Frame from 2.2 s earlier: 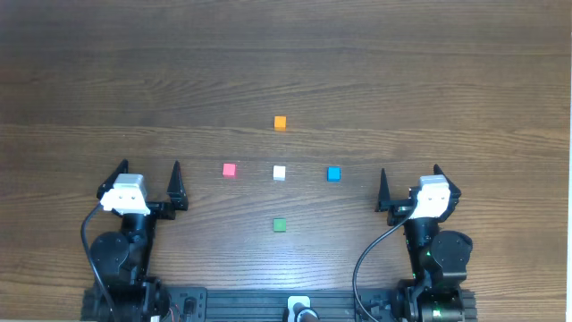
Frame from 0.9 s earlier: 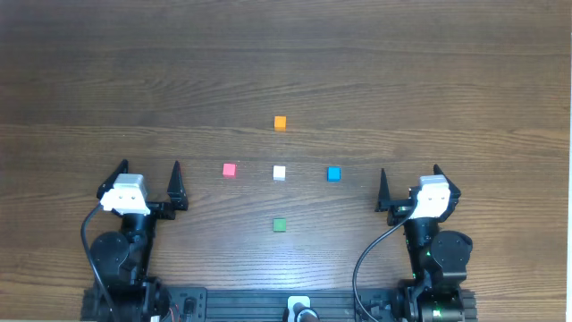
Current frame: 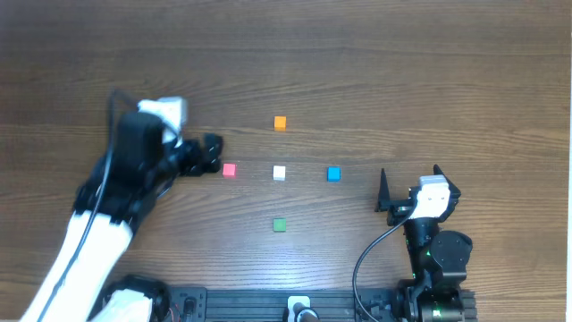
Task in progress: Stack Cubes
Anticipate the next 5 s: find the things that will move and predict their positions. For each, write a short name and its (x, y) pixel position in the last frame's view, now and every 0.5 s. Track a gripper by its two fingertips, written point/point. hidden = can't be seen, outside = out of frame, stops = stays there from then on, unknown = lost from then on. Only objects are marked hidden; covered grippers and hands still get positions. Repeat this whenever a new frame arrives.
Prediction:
robot's left gripper: (185, 139)/(228, 137) (217, 159)/(257, 156) (216, 168)/(251, 165) (227, 170)/(245, 169) (232, 169)/(239, 169) (262, 144)/(270, 144) (286, 161)/(294, 161) (281, 165)/(289, 164) (279, 166)/(287, 166) (277, 167)/(289, 166) (267, 168)/(300, 166)

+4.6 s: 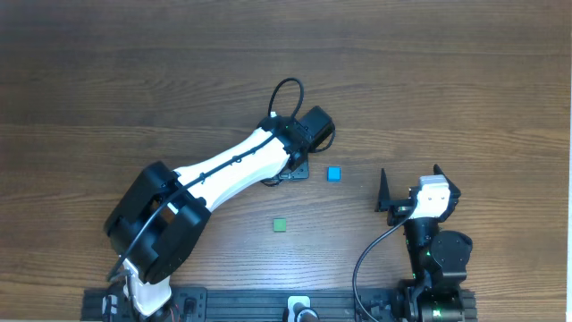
robot's left gripper: (275, 168)/(291, 167) (268, 164)/(303, 161) (269, 105)/(302, 98) (273, 122)/(298, 118) (283, 119)/(290, 118) (282, 122)/(290, 121) (284, 153)/(293, 153) (281, 159)/(290, 158) stops

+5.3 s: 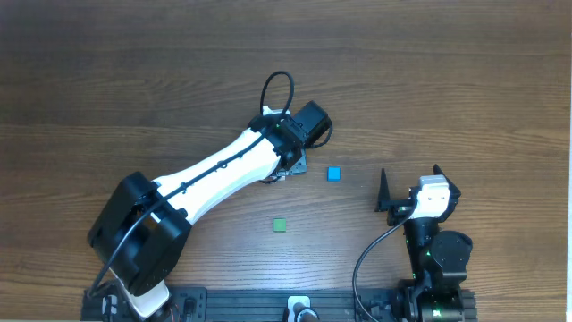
robot's left gripper: (273, 161)/(291, 159) (238, 130)/(278, 117) (144, 88)/(186, 68) (113, 138)/(163, 134) (133, 156)/(180, 159) (140, 161)/(185, 163) stops
robot's right gripper: (385, 171)/(433, 167) (384, 171)/(433, 167) (385, 171)/(433, 167) (385, 171)/(433, 167) (385, 171)/(433, 167) (384, 171)/(433, 167) (385, 171)/(433, 167) (383, 169)/(430, 166) (365, 157)/(408, 151) (278, 205)/(317, 195) (266, 229)/(308, 224)

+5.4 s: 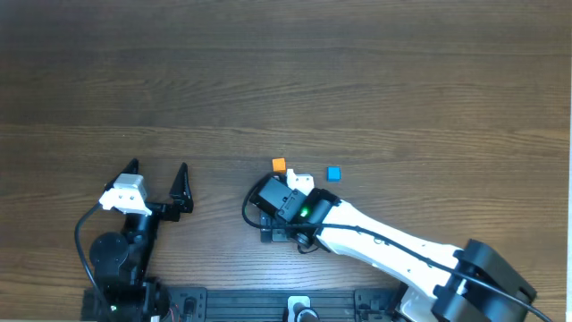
robot's right gripper: (269, 225)/(310, 224) (264, 225)/(304, 224) (265, 224)/(300, 224) (268, 225)/(295, 225) (273, 225)/(288, 224) (277, 224)/(283, 224) (268, 187)/(276, 187) (279, 155)/(286, 155) (274, 160)/(281, 160) stops

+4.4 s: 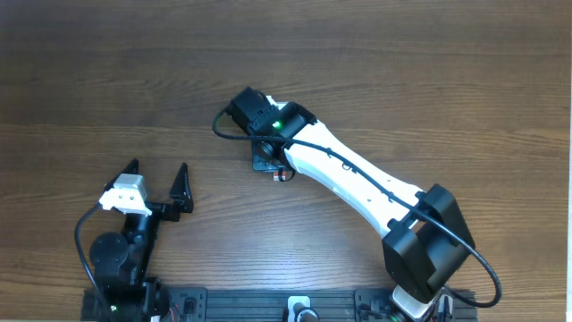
robot's right gripper: (276, 159)/(283, 158) (276, 161)/(283, 160) (274, 160)/(281, 160) (267, 161)/(288, 160) (259, 162)/(301, 159) (307, 125)/(354, 128) (316, 157)/(359, 159) (318, 168)/(356, 170) (320, 172)/(348, 173) (321, 174)/(345, 174) (322, 174)/(342, 174)

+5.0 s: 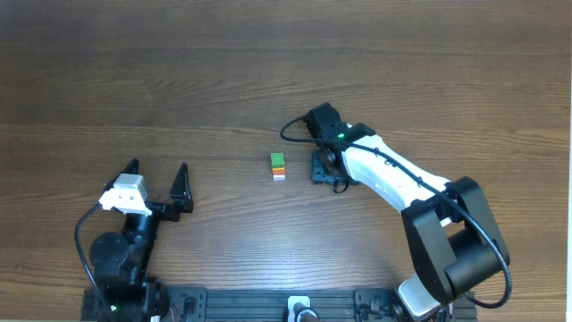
robot's right gripper: (322, 174)/(342, 174) (327, 176)/(337, 176) (329, 178)/(335, 178) (298, 140)/(305, 139) (279, 156)/(286, 155) (277, 158)/(284, 157) (274, 160)/(281, 159) (273, 161)/(280, 160) (273, 160)/(280, 160) (271, 161)/(282, 159) (263, 160)/(290, 156)

